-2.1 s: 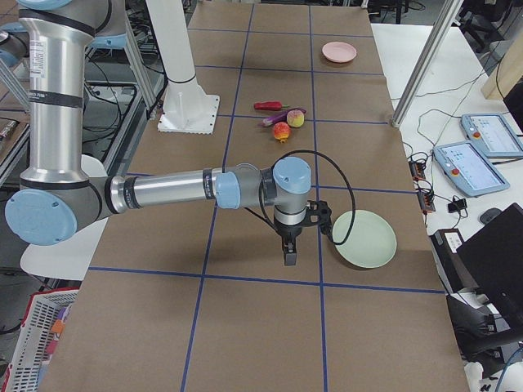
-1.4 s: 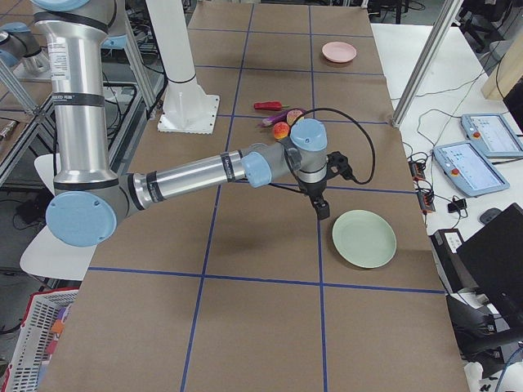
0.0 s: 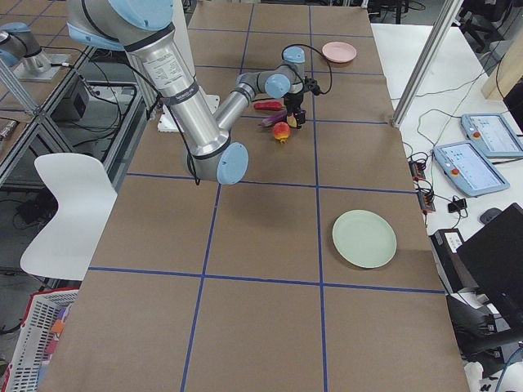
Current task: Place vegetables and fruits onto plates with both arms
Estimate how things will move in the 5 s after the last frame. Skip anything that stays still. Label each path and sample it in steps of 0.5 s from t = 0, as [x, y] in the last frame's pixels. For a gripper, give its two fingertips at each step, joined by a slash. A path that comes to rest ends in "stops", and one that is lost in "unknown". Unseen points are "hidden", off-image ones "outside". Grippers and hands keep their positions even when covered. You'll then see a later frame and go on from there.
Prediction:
red pomegranate: [281, 131] [281, 131] [292, 137] [310, 145] [328, 153] [340, 180] [348, 223] [350, 229] stops
robot's right gripper: [291, 117]/[300, 128] [281, 119]/[289, 130] [274, 125]/[282, 135] [279, 127]/[285, 136] [311, 133]/[318, 144] [344, 182]/[352, 197] [345, 217]/[353, 235] [353, 197]/[360, 218] [346, 154]/[353, 172] [329, 118]/[334, 133] [314, 104]/[316, 116]

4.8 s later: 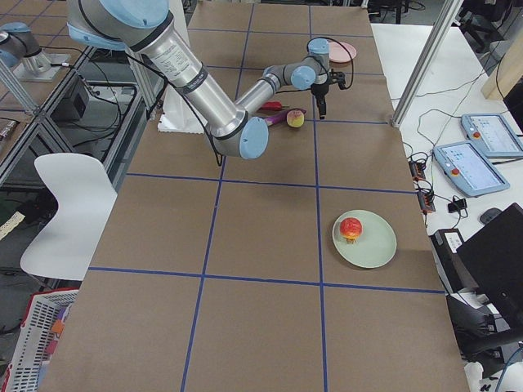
yellow-pink peach: [295, 118] [295, 118] [295, 118] [295, 119] [311, 135] [340, 162] [368, 189] [372, 213] [371, 234] [374, 231] [377, 227]
robot's right gripper: [320, 107]/[323, 120] [307, 102]/[309, 113] [301, 108]/[303, 117] [295, 115]/[297, 124] [302, 115]/[303, 123] [336, 133]/[341, 144] [367, 178]/[376, 193] [373, 214]/[381, 230] [378, 223]/[386, 244] [362, 225]/[367, 250] [320, 235]/[321, 264]

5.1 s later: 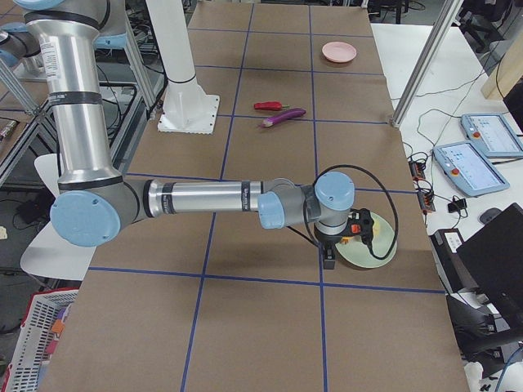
red chili pepper: [269, 105] [269, 105] [269, 105] [269, 105] [269, 105] [269, 105] [269, 105] [270, 104] [271, 103] [293, 85] [320, 61]
robot's left gripper: outside [307, 1]/[305, 5] [302, 32]/[300, 36] [286, 74]/[285, 83] [279, 89]/[278, 99] [277, 94]/[275, 105] [274, 99]/[273, 108] [272, 102]/[271, 110] [272, 105]/[272, 109] [284, 92]/[284, 96] [321, 62]/[319, 66]
robot's right gripper: [309, 236]/[309, 264] [292, 239]/[292, 267] [290, 241]/[289, 269] stops

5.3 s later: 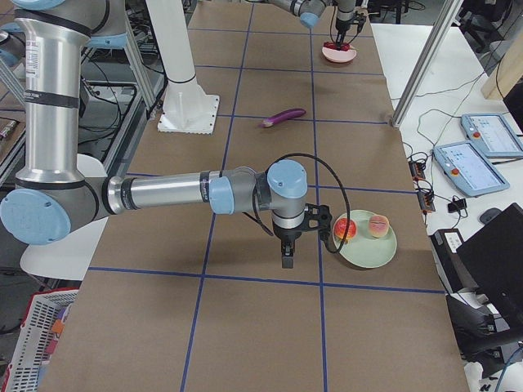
purple eggplant: [283, 117] [283, 117] [283, 117] [283, 117] [283, 117] [283, 117] [294, 103] [316, 76] [336, 51] [340, 42] [338, 45]
robot's left gripper: [339, 48]/[337, 52] [347, 42]/[345, 46] [345, 42]/[341, 49] [341, 52]/[340, 61] [313, 91]/[318, 100] [290, 108]/[296, 119] [287, 112]/[290, 117] [304, 90]/[305, 95] [344, 50]/[341, 55] [349, 39]/[346, 44] [343, 47]/[340, 52]

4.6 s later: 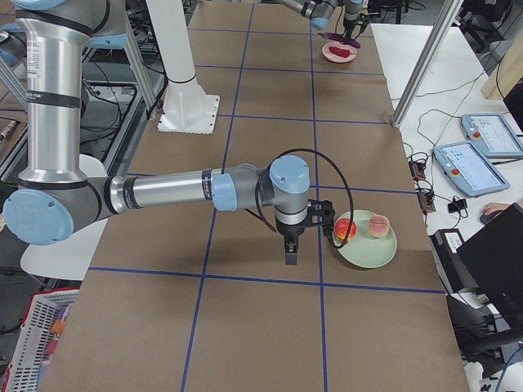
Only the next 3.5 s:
purple eggplant: [341, 39] [337, 47] stops
robot's left gripper: [347, 41]/[344, 45] [342, 49]/[339, 53] [345, 43]/[337, 54] [345, 22]/[341, 30] outside/[332, 4] outside outside outside

